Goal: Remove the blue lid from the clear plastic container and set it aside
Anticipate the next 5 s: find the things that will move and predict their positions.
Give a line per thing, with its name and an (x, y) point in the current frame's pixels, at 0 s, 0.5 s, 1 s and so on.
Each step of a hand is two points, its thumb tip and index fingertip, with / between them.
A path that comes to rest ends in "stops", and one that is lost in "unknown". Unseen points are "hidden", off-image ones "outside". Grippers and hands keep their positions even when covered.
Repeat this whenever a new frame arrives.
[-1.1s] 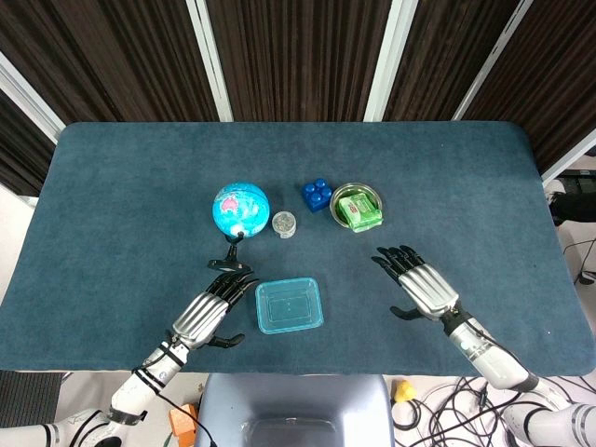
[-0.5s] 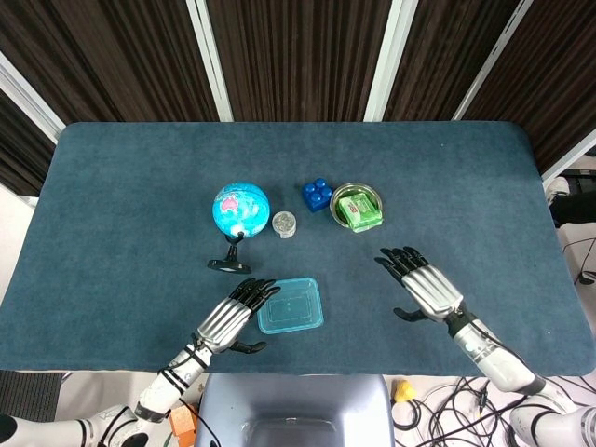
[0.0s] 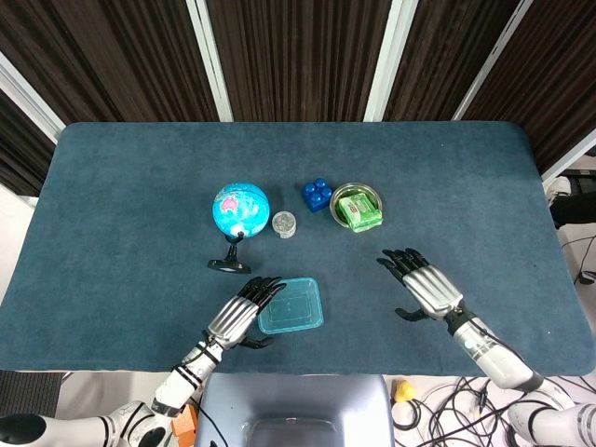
blue plastic lid: (290, 305) (291, 306) (292, 310) (290, 311) (287, 312) (287, 312) (286, 312) (286, 312) (286, 312) (281, 313) (279, 312)
clear plastic container: (290, 306) (291, 307) (292, 310) (290, 312) (287, 313) (287, 313) (286, 313) (286, 313) (286, 313) (281, 314) (279, 314)
left robot hand: (272, 340)/(286, 285) (279, 338)/(291, 296) (281, 340)/(292, 302) (279, 341)/(290, 304) (277, 340)/(289, 305) (276, 340)/(288, 305) (275, 340)/(287, 306) (275, 341)/(287, 307) (274, 342)/(286, 308) (271, 342)/(283, 309) (269, 342)/(280, 310)
right robot hand: (395, 310)/(377, 260) (377, 321)/(354, 272) (341, 335)/(323, 304) (318, 337)/(308, 312) (315, 340)/(305, 317) (313, 341)/(305, 319) (310, 339)/(305, 319) (310, 337)/(305, 317) (309, 335)/(303, 316) (303, 334)/(297, 315) (298, 332)/(294, 314)

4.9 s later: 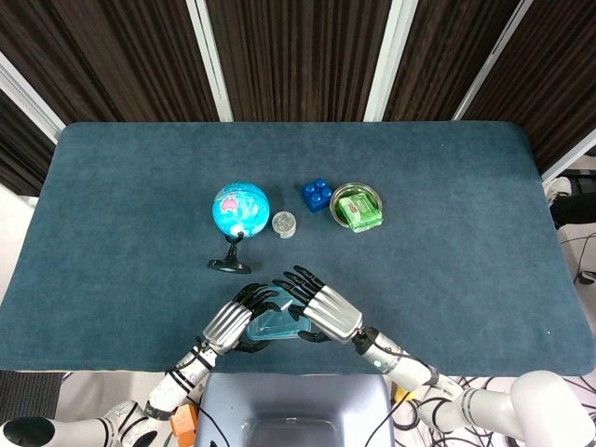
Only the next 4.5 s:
blue plastic lid: (278, 312) (279, 311) (280, 314) (278, 316) (275, 316) (272, 305) (292, 287) (348, 263) (365, 270) (368, 277)
clear plastic container: (278, 314) (279, 314) (279, 315) (277, 316) (274, 317) (269, 315) (265, 313) (262, 320) stops
left robot hand: (269, 342)/(280, 310) (269, 342)/(280, 311) (269, 343)/(281, 313) (269, 344)/(279, 303) (266, 344)/(274, 297) (261, 340)/(269, 289) (240, 323)/(250, 271) (224, 322)/(233, 268) (213, 323)/(219, 268) (183, 329)/(189, 273)
right robot hand: (299, 333)/(294, 315) (296, 326)/(292, 309) (301, 332)/(289, 314) (302, 335)/(287, 316) (301, 335)/(285, 316) (297, 329)/(285, 313) (314, 314)/(304, 299) (364, 289)/(356, 273) (381, 301)/(359, 265) (417, 315)/(395, 261)

